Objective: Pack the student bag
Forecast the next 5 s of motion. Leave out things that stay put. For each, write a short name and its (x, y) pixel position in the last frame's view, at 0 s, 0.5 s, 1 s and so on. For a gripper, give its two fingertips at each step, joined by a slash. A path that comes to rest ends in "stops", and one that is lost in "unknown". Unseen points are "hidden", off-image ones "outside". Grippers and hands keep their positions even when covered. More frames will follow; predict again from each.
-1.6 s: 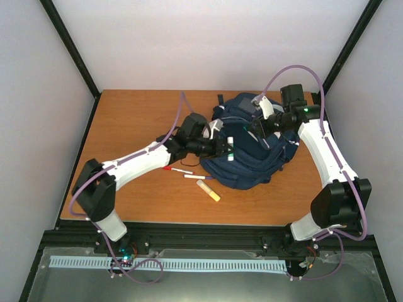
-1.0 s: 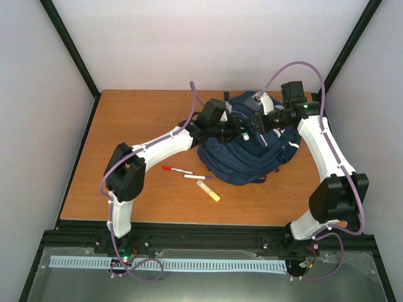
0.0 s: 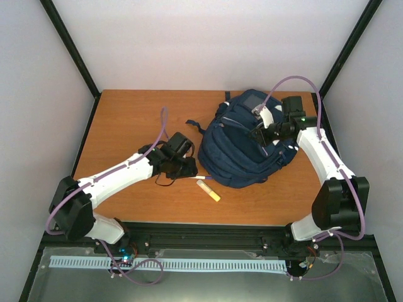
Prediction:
yellow highlighter: (208, 191) (208, 191) (208, 191) (209, 191) (209, 191) (209, 191) (209, 191) (208, 192) (202, 195) (199, 196) (197, 198)
robot's left gripper: (185, 173)/(197, 171) (181, 181)/(193, 180) (199, 182)/(211, 180) (195, 185)/(208, 185) (182, 192)/(195, 193) (198, 177)/(211, 177) (200, 182)/(213, 184) (197, 184)/(211, 187) (194, 190)/(207, 194) (190, 194)/(201, 199) (194, 199)/(199, 201)
robot's right gripper: (248, 135)/(248, 135) (250, 135)/(250, 135) (252, 134)/(252, 134) (253, 134)/(253, 134) (253, 134)/(253, 134) (254, 134)/(254, 134) stops

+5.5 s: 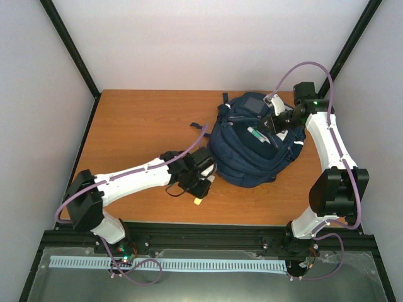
navy backpack: (256, 140) (256, 137) (258, 133) stops
white and green glue stick: (258, 135) (258, 128) (259, 123) (259, 121) (260, 120) hidden hidden hidden hidden hidden hidden
yellow highlighter: (205, 189) (242, 151) (252, 136) (250, 130) (255, 123) (258, 131) hidden hidden hidden hidden hidden
robot's left gripper: (202, 192)/(206, 195) (246, 154)/(251, 154) (250, 142)/(254, 139) (252, 134)/(256, 130) (254, 125)/(259, 119) (245, 132)/(254, 125) (212, 164)/(223, 161) (190, 179)/(202, 176) (194, 180)/(204, 176) stops
robot's right gripper: (259, 126)/(259, 126) (258, 120)/(258, 120) (256, 116)/(256, 116) (257, 113)/(257, 113) (256, 115)/(256, 115) (255, 120)/(255, 120) (250, 138)/(250, 138) (248, 140)/(248, 140) stops

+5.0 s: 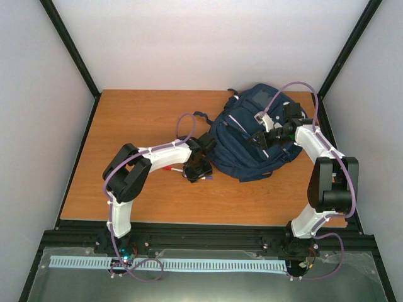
purple-capped marker: (198, 177) (196, 177) (195, 178) (190, 181) (179, 188) (180, 188) (180, 188) (180, 188) (180, 188) (180, 188) (182, 185)
robot's left gripper: (197, 181)/(206, 176) (192, 183)/(202, 179) (192, 180)/(203, 175) (191, 184)/(199, 181) (175, 199)/(183, 198) (173, 181)/(188, 183) (176, 177)/(188, 183) (180, 184)/(186, 187) (179, 182)/(185, 185) (177, 186)/(182, 187) (180, 187)/(181, 187)

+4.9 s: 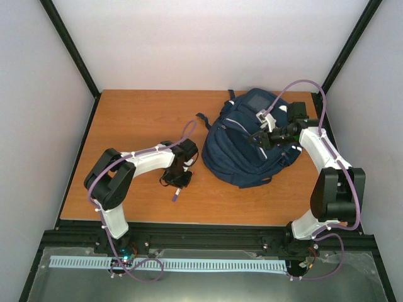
purple-capped marker: (179, 189) (200, 162) (224, 141) (238, 133) (243, 133) (247, 133) (245, 140) hidden hidden (247, 149) (247, 149)
robot's left gripper: (180, 187)/(181, 188) (193, 168)/(195, 168) (227, 131)/(228, 131) (242, 131)/(243, 130) (245, 128)/(246, 126) (244, 131)/(249, 126) (215, 150)/(223, 148) (180, 168)/(189, 164) (167, 171)/(178, 164) (166, 174)/(175, 166) (173, 169)/(179, 164)
robot's right gripper: (247, 140)/(247, 140) (252, 132)/(252, 132) (254, 122)/(254, 122) (251, 118)/(251, 118) (250, 117)/(250, 117) (249, 119)/(249, 119) (248, 132)/(248, 132) (245, 146)/(245, 146) stops

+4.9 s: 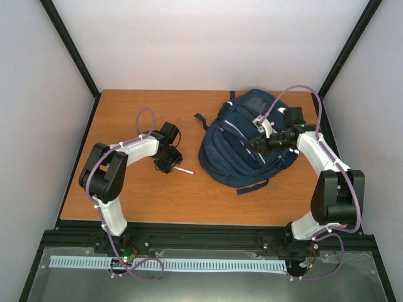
yellow highlighter: hidden hidden hidden hidden hidden hidden (253, 142) (253, 139) (254, 137) (254, 135) (255, 133)
purple-capped marker: (247, 149) (247, 149) (247, 149) (247, 149) (247, 149) (247, 149) (248, 146) (250, 141) (251, 139) (252, 136) (253, 133)
red-capped marker: (179, 169) (184, 164) (177, 176) (171, 186) (171, 186) (171, 185) (188, 166) (223, 146) (241, 138) (249, 133) (255, 129)
robot's left gripper: (171, 170)/(178, 164) (181, 161)/(183, 160) (176, 174)/(178, 173) (166, 187)/(173, 187) (167, 189)/(174, 189) (170, 189)/(171, 190) (184, 170)/(185, 170) (227, 149)/(227, 149) (243, 142)/(244, 141) (251, 128)/(253, 125) (243, 136)/(251, 129)
robot's right gripper: (245, 146)/(245, 146) (245, 146)/(245, 146) (245, 146)/(245, 146) (245, 146)/(245, 146) (245, 146)/(245, 146) (245, 146)/(245, 146) (248, 138)/(248, 138) (251, 126)/(251, 126) (251, 122)/(251, 122) stops

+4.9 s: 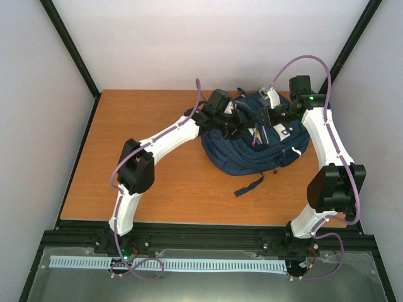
navy backpack: (254, 135) (254, 135) (254, 136) (253, 136) (246, 141) (230, 153) (218, 159) (217, 153) (215, 149) stops
robot's left gripper: (247, 134)/(254, 126) (217, 149)/(230, 143) (202, 145)/(215, 141) (214, 140)/(218, 139) (209, 150)/(209, 150) (185, 170)/(186, 170) (173, 182)/(174, 182) (175, 185)/(180, 184) (169, 177)/(182, 175) (177, 158)/(185, 156) (178, 144)/(186, 141)
robot's right gripper: (252, 119)/(252, 119) (248, 132)/(248, 132) (245, 144)/(245, 144) (242, 151)/(249, 147) (245, 149)/(259, 134) (251, 163)/(267, 147) (250, 161)/(261, 152) (242, 153)/(250, 148) (243, 127)/(253, 121) (226, 150)/(232, 142) (223, 165)/(227, 156)

